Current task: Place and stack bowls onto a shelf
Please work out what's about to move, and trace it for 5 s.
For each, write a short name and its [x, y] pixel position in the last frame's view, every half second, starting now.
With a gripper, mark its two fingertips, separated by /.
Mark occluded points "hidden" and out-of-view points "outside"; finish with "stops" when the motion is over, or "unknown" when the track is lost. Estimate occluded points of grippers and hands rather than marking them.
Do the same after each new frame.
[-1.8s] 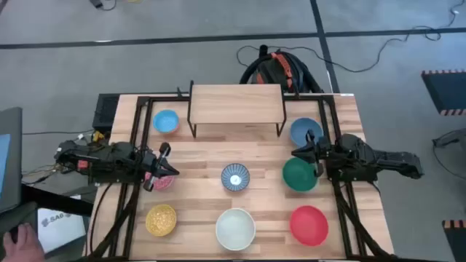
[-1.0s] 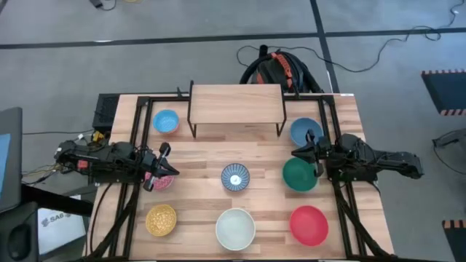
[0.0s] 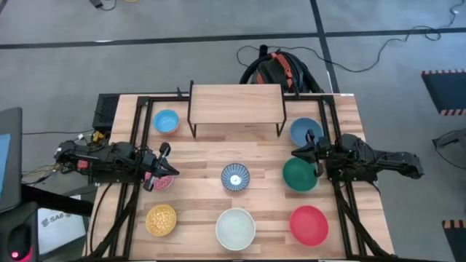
robot's left gripper: [179, 174]/[179, 174] [179, 174]/[179, 174] [179, 174]/[179, 174] [182, 164]/[182, 164] [182, 155]/[182, 155] [181, 147]/[181, 147] [179, 138]/[180, 141] [190, 142]/[191, 145] [205, 146]/[206, 150] [216, 148]/[220, 157] [217, 142]/[222, 151]
robot's right gripper: [291, 154]/[291, 153] [291, 154]/[291, 153] [291, 154]/[291, 153] [291, 152]/[291, 151] [301, 141]/[300, 140] [291, 135]/[291, 135] [289, 127]/[289, 127] [301, 122]/[303, 122] [313, 139]/[320, 139] [321, 142]/[329, 141] [320, 132]/[327, 132]

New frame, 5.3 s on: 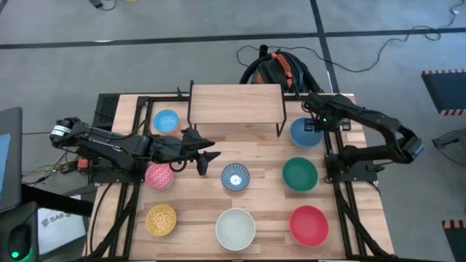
large blue bowl: [307, 132] [311, 129] [311, 124] [288, 109] [265, 94] [258, 95] stops
robot's left gripper: [216, 143]/[221, 152] [214, 140]/[219, 149] [214, 135]/[219, 144] [214, 136]/[220, 143] [213, 146]/[218, 153] [209, 152]/[214, 159] [210, 161]/[215, 168] [215, 203]/[220, 211] [216, 207]/[222, 216] [219, 204]/[224, 213] [220, 210]/[222, 213]
robot's right gripper: [322, 131]/[329, 131] [321, 135]/[323, 134] [335, 118]/[335, 118] [306, 75]/[306, 75] [276, 86]/[277, 86] [273, 92]/[275, 91] [277, 88]/[284, 85] [287, 106]/[293, 101] [291, 155]/[297, 149] [292, 192]/[298, 184] [285, 211]/[290, 203]

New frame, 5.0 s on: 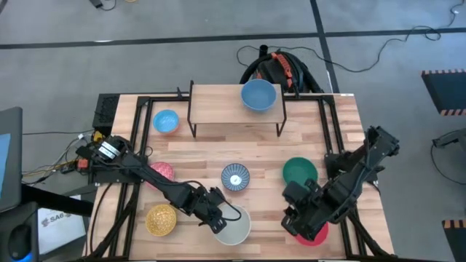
white bowl: [232, 224] [235, 224] [248, 202] [251, 192] [254, 182] [258, 165] [261, 125] [264, 85] [264, 82] [264, 87] [264, 92]
robot's left gripper: [220, 210]/[222, 213] [230, 207]/[230, 207] [243, 182]/[243, 182] [247, 177]/[247, 177] [247, 170]/[248, 171] [231, 149]/[237, 157] [224, 151]/[231, 159] [219, 146]/[227, 153] [229, 136]/[236, 143] stops
robot's right gripper: [285, 211]/[290, 203] [272, 218]/[277, 210] [262, 197]/[266, 188] [263, 179]/[266, 173] [264, 166]/[264, 166] [262, 150]/[262, 150] [258, 100]/[258, 100] [272, 70]/[272, 70] [272, 77]/[272, 77] [270, 86]/[271, 85] [270, 78]/[277, 74]

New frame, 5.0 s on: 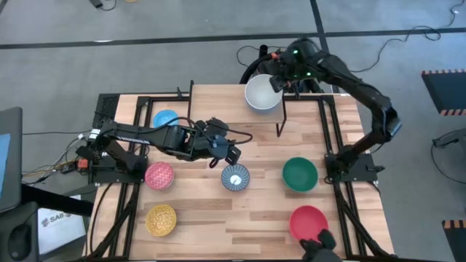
robot's left gripper: [228, 134]/[236, 140] [227, 134]/[235, 140] [226, 136]/[234, 142] [220, 142]/[228, 149] [216, 153]/[222, 161] [217, 168]/[221, 177] [216, 173]/[217, 181] [218, 180]/[220, 188] [218, 168]/[221, 175] [219, 162]/[222, 168] [218, 166]/[221, 171]
robot's right gripper: [270, 78]/[277, 74] [274, 91]/[278, 88] [276, 84]/[280, 82] [277, 85]/[280, 83] [290, 109]/[293, 106] [292, 157]/[295, 154] [309, 175]/[313, 171] [307, 160]/[310, 156] [302, 158]/[307, 150] stops

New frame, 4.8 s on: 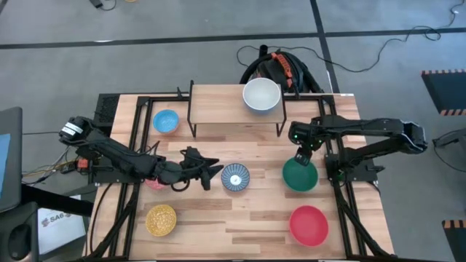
green bowl: [300, 174] [300, 174] [294, 172] [289, 171] [286, 170] [282, 167] [279, 163] [277, 157] [277, 144] [276, 132] [268, 120]
robot's left gripper: [220, 160]/[223, 166] [218, 167]/[221, 172] [217, 167]/[221, 171] [218, 161]/[222, 166] [218, 162]/[222, 166] [219, 164]/[222, 168] [221, 163]/[224, 167] [223, 144]/[228, 149] [229, 131]/[236, 136] [245, 120]/[254, 126] [248, 104]/[256, 111]
robot's right gripper: [302, 155]/[306, 147] [300, 160]/[303, 154] [298, 159]/[298, 158] [292, 161]/[296, 157] [291, 159]/[292, 158] [285, 154]/[285, 154] [285, 152]/[285, 152] [284, 141]/[284, 141] [283, 126]/[283, 125] [281, 115]/[281, 114] [280, 106]/[280, 105]

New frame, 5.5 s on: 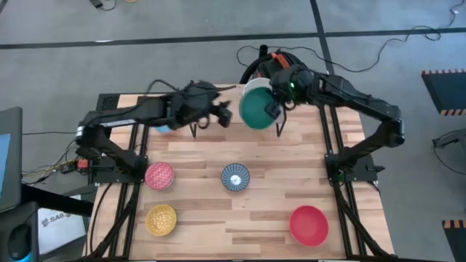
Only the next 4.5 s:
green bowl: [260, 108] [265, 88] [264, 89] [263, 90] [263, 91] [263, 95] stops
robot's left gripper: [221, 94]/[230, 101] [205, 116]/[213, 122] [212, 124]/[218, 130] [213, 125]/[219, 132] [202, 116]/[208, 123] [197, 116]/[203, 122] [201, 114]/[207, 121] [229, 121]/[234, 129] [252, 146]/[255, 154] [246, 157]/[250, 166]
robot's right gripper: [267, 91]/[267, 91] [276, 75]/[276, 74] [273, 82]/[274, 81] [270, 77]/[276, 73] [262, 67]/[267, 66] [261, 75]/[264, 73] [270, 73]/[273, 71] [286, 106]/[289, 104] [302, 136]/[304, 133] [303, 160]/[304, 157]

